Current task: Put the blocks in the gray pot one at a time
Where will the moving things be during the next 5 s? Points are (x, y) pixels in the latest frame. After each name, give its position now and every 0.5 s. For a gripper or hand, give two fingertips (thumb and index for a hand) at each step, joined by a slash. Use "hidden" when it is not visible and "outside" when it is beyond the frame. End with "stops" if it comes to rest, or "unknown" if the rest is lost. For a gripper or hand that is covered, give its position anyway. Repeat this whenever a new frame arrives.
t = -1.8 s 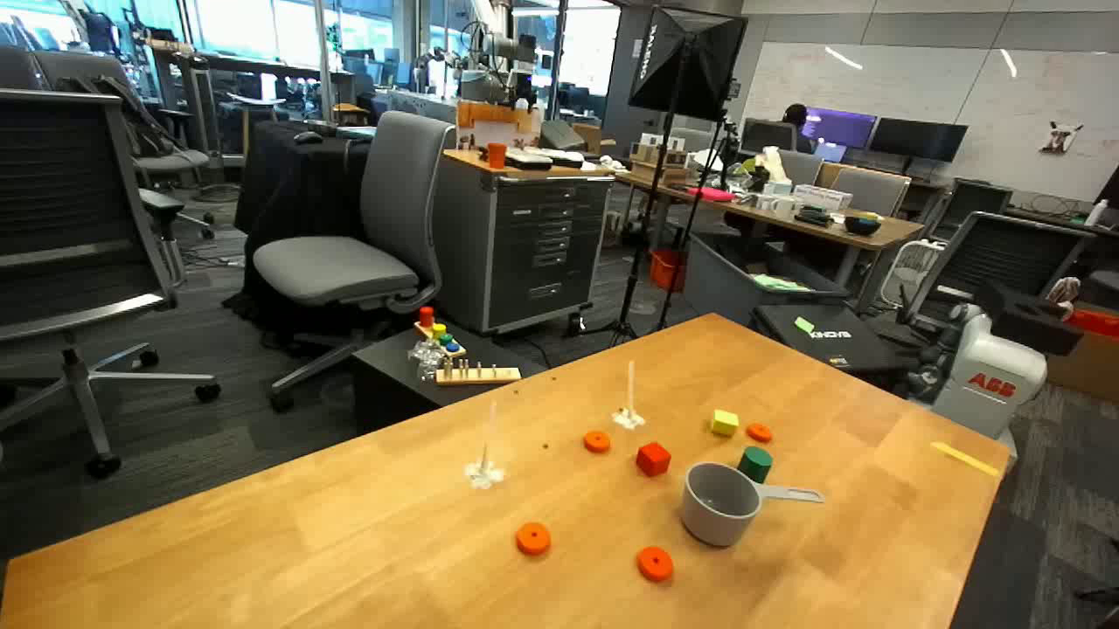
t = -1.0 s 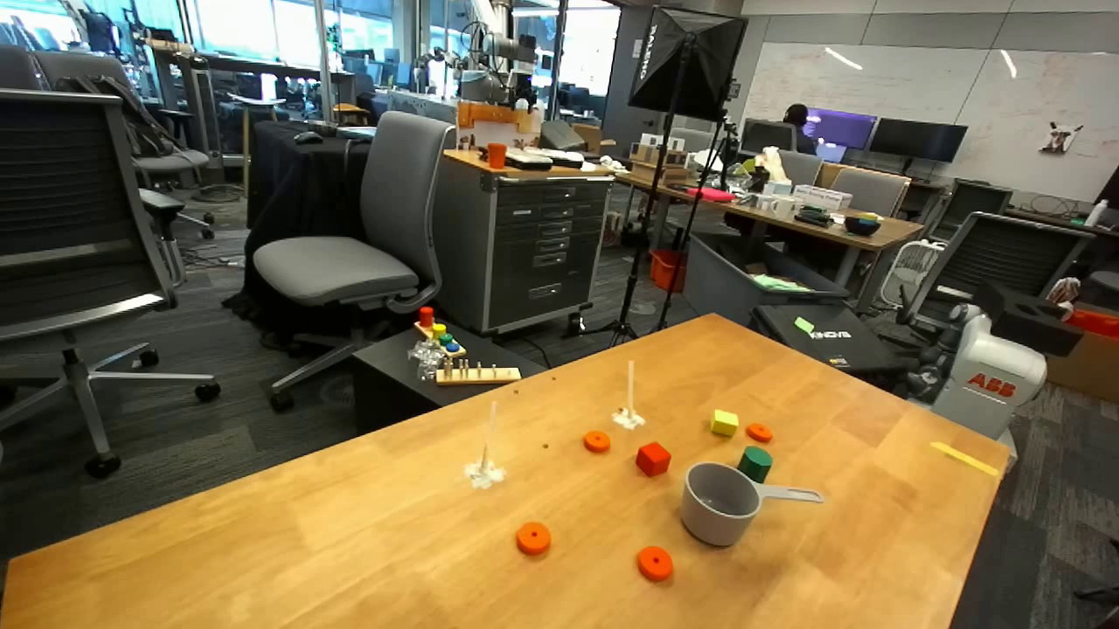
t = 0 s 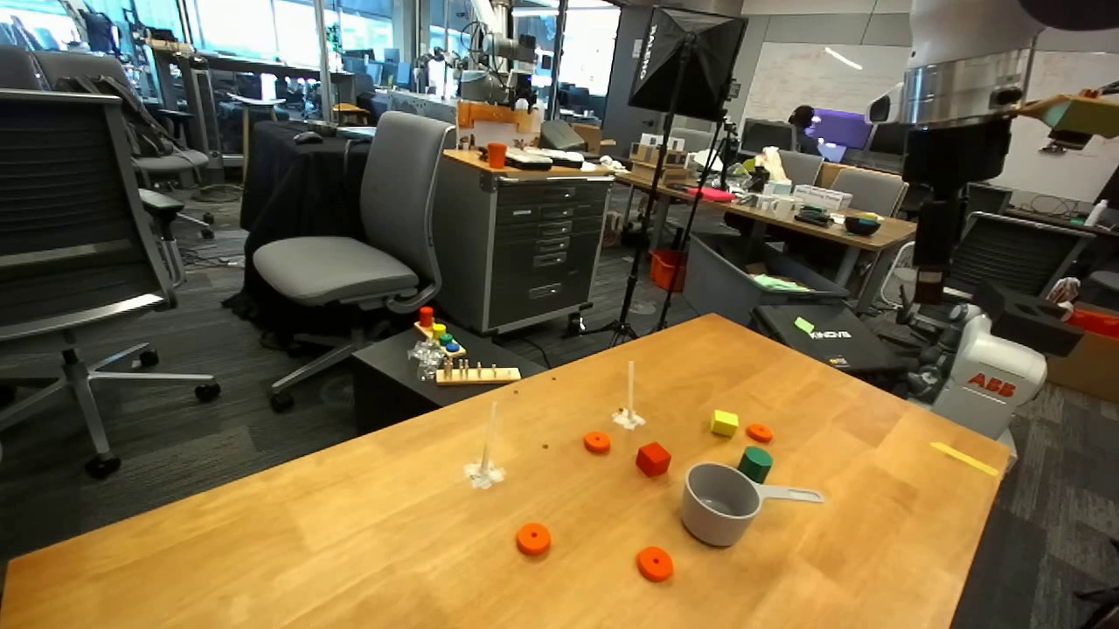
human hand: outside outside (1093, 507)/(1063, 509) (1074, 534)/(1040, 540) (1081, 548)/(1050, 555) (1109, 548)/(1083, 551) (1113, 431)/(1093, 432) (1107, 414)/(1084, 411) (1104, 417)/(1079, 414) (1105, 426)/(1079, 422) (1108, 430)/(1082, 428)
gripper: (938, 276)/(928, 302) (909, 292)/(911, 321) (829, 317)/(837, 350) (777, 362)/(787, 400) (754, 383)/(764, 421) (759, 390)/(765, 428) (771, 403)/(768, 441) (770, 404)/(766, 442) (772, 427)/(767, 465) (773, 440)/(767, 478) (764, 459)/(760, 487)

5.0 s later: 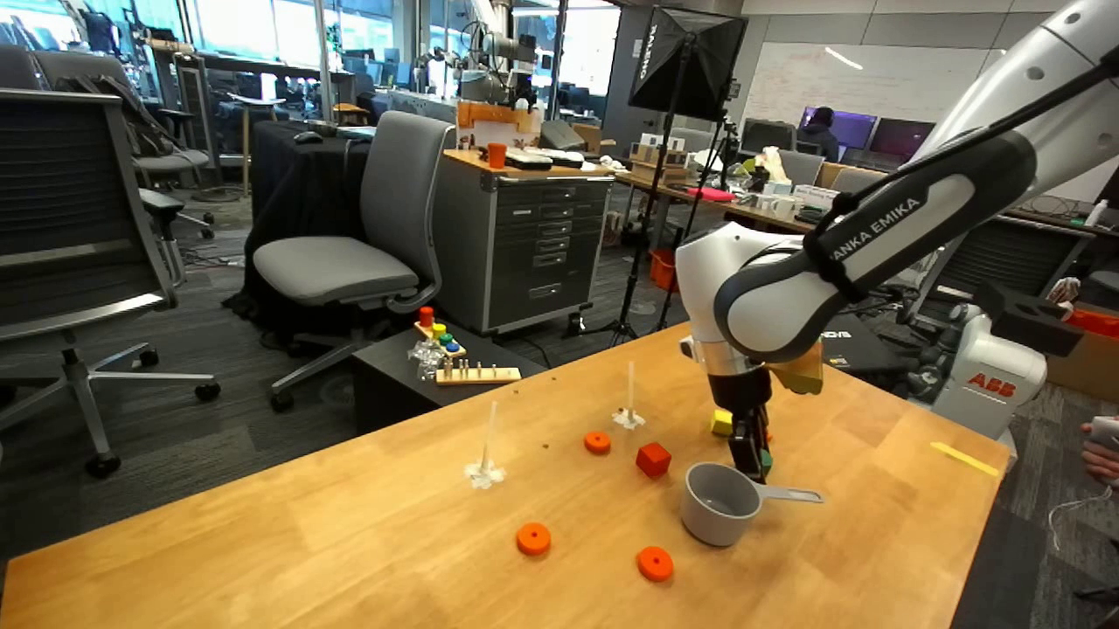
green cylinder block: (755, 465) (754, 463) (740, 449) (736, 436) (747, 447) (738, 488) (716, 516) stops
human hand: (1108, 430)/(1082, 428) (1117, 412)/(1099, 412) outside outside outside outside (1113, 385)/(1092, 380) (1095, 374)/(1067, 369) (1037, 371)/(1007, 367) (992, 377)/(966, 377) (989, 388)/(966, 390)
gripper: (764, 459)/(760, 487) (760, 465)/(757, 483) (741, 461)/(739, 480) (737, 433)/(736, 452) (755, 448)/(755, 469) (746, 480)/(747, 503) (735, 471)/(736, 514) (749, 427)/(745, 472) (764, 375)/(760, 414) (744, 356)/(743, 392) (713, 382)/(718, 417)

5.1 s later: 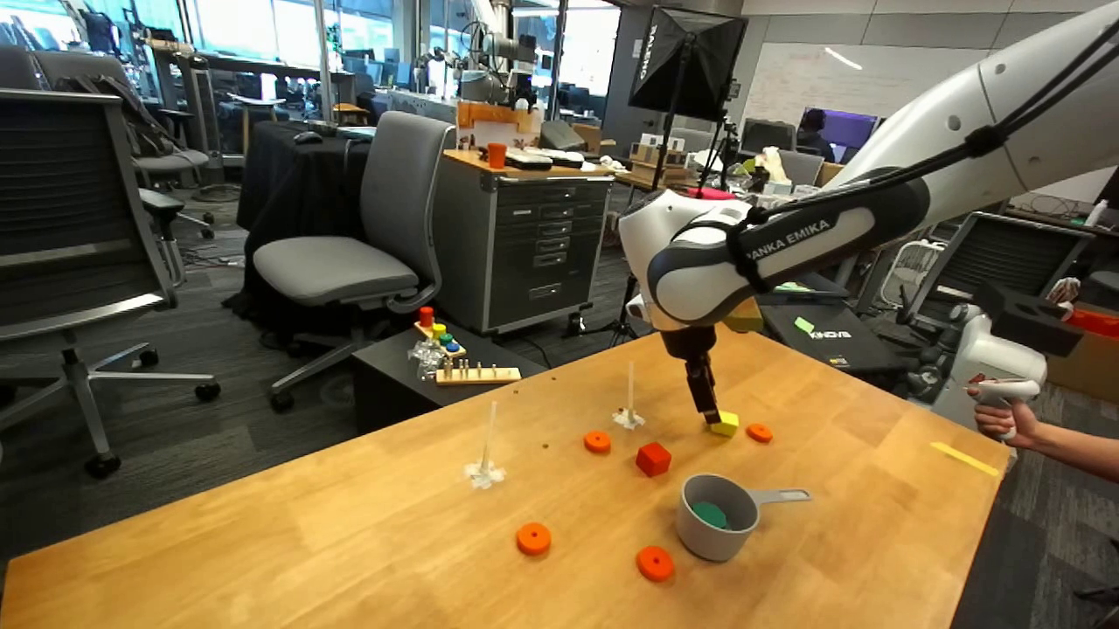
green cylinder block: (708, 519) (708, 519) (708, 519) (708, 519) (708, 519) (708, 519) (708, 529) (709, 547) stops
yellow cube block: (724, 423) (724, 423) (724, 423) (724, 422) (722, 416) (716, 426) (723, 457) (750, 500) (766, 506) (754, 525) (743, 543)
gray pot with handle: (722, 515) (722, 515) (722, 515) (722, 515) (722, 515) (722, 515) (724, 529) (727, 553) stops
human hand: (991, 388)/(969, 390) (1027, 401)/(1001, 401) (1037, 414)/(1011, 416) (1044, 407)/(1018, 407) (1102, 376)/(1075, 374) outside outside outside outside outside outside
gripper: (711, 386)/(716, 420) (714, 394)/(721, 427) (730, 408)/(736, 435) (740, 421)/(742, 432) (735, 416)/(737, 427) (714, 406)/(717, 418) (733, 462)/(739, 478) (767, 504)/(776, 524) (789, 500)/(799, 521) (779, 499)/(789, 521) (748, 490)/(762, 529)

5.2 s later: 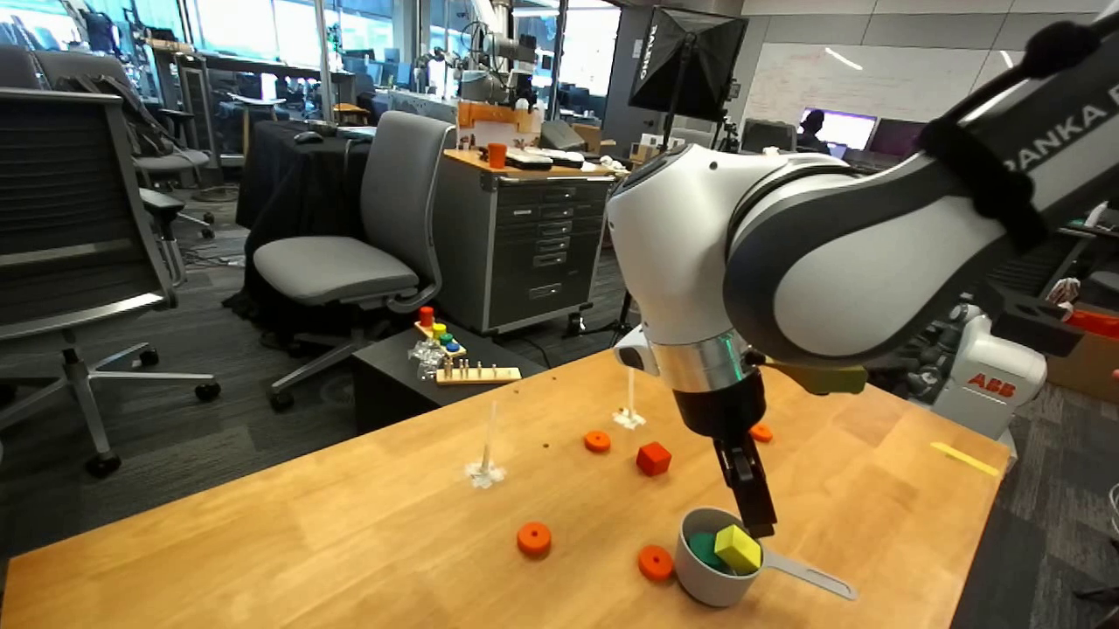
gripper: (742, 477)/(761, 530) (741, 450)/(760, 510) (744, 415)/(743, 460) (727, 438)/(708, 479) (664, 459)/(617, 483) (661, 418)/(605, 429) (671, 430)/(615, 443) (680, 441)/(627, 459) (689, 441)/(638, 461) (682, 456)/(646, 474) (670, 461)/(652, 471)

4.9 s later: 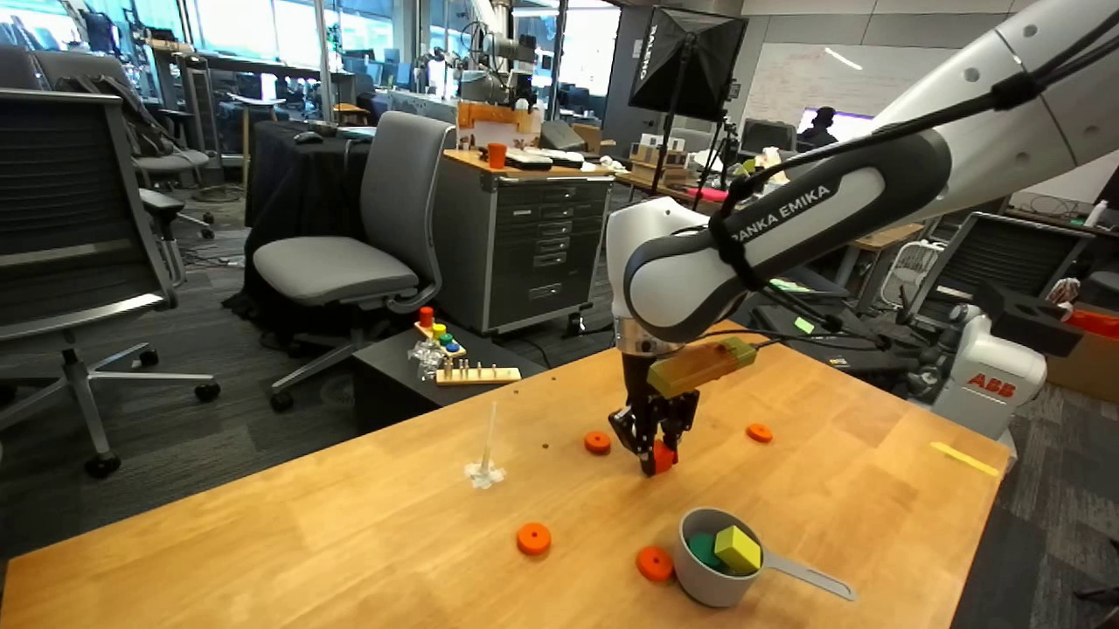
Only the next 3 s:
red cube block: (659, 458) (646, 477) (651, 478) (657, 476) (668, 474) (714, 493) (741, 507)
gripper: (671, 461)/(652, 471) (660, 475)/(644, 490) (641, 489)/(625, 508) (646, 472)/(631, 490) (671, 477)/(656, 498) (722, 494)/(707, 515) (749, 502)/(730, 532)

